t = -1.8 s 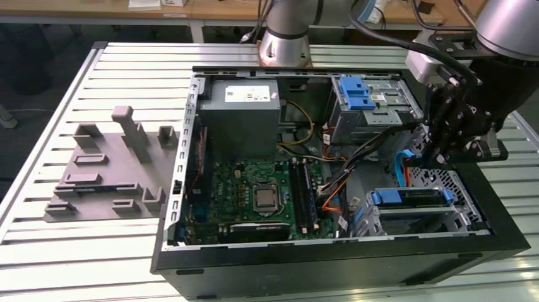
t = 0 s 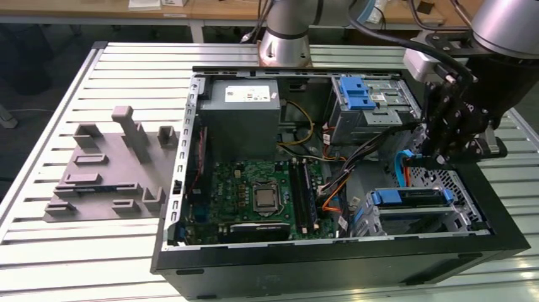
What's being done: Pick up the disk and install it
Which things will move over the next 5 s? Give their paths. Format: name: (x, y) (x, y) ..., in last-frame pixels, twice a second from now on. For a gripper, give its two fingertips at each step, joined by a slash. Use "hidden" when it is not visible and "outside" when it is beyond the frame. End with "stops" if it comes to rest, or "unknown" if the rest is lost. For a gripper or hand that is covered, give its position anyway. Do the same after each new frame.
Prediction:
black robot gripper: (424, 166)/(419, 159) (423, 167)/(419, 160) (423, 168)/(419, 161) (422, 168)/(419, 162) (421, 170)/(418, 163) (420, 171)/(417, 164) (420, 173)/(417, 166) (420, 177)/(417, 170) (420, 180)/(418, 173) (421, 183)/(418, 177) (422, 187)/(419, 180)

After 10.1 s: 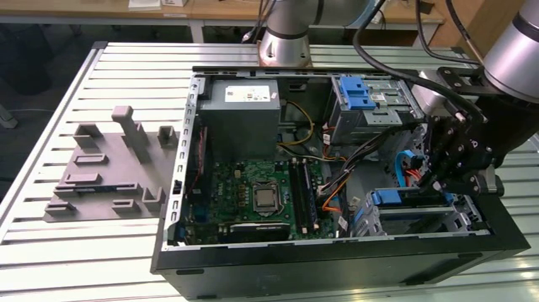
black robot gripper: (421, 193)/(419, 186) (421, 193)/(419, 186) (421, 193)/(418, 185) (421, 194)/(417, 183) (422, 192)/(418, 181) (423, 190)/(419, 180) (424, 188)/(420, 178) (425, 186)/(421, 177) stops

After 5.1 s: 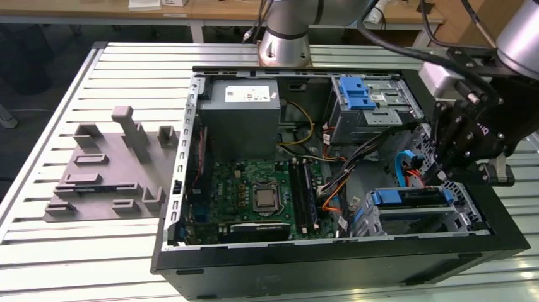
black robot gripper: (427, 182)/(424, 173) (427, 178)/(424, 169) (426, 174)/(423, 165) (424, 171)/(420, 161) (422, 167)/(418, 158) (420, 163)/(417, 154) (418, 160)/(415, 152) stops

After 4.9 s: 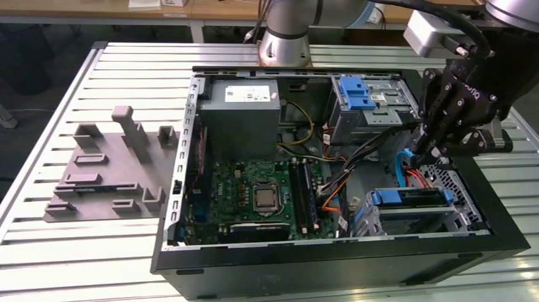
black robot gripper: (419, 161)/(413, 150) (417, 161)/(412, 151) (414, 161)/(410, 152) (412, 162)/(409, 153) (410, 162)/(407, 154) (409, 163)/(406, 155) (407, 163)/(404, 156) (407, 167)/(404, 160) (405, 171)/(402, 164) (405, 175)/(402, 169) (405, 180)/(403, 173)

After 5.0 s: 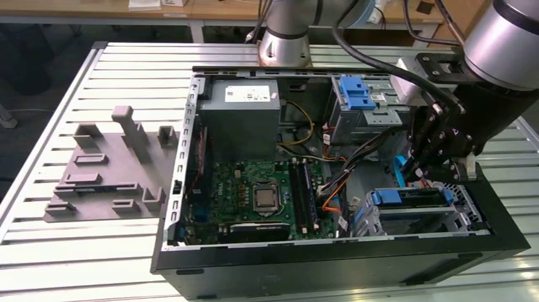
black robot gripper: (405, 180)/(403, 173) (406, 183)/(404, 176) (407, 186)/(405, 179) (408, 189)/(406, 182) (409, 190)/(407, 184) stops

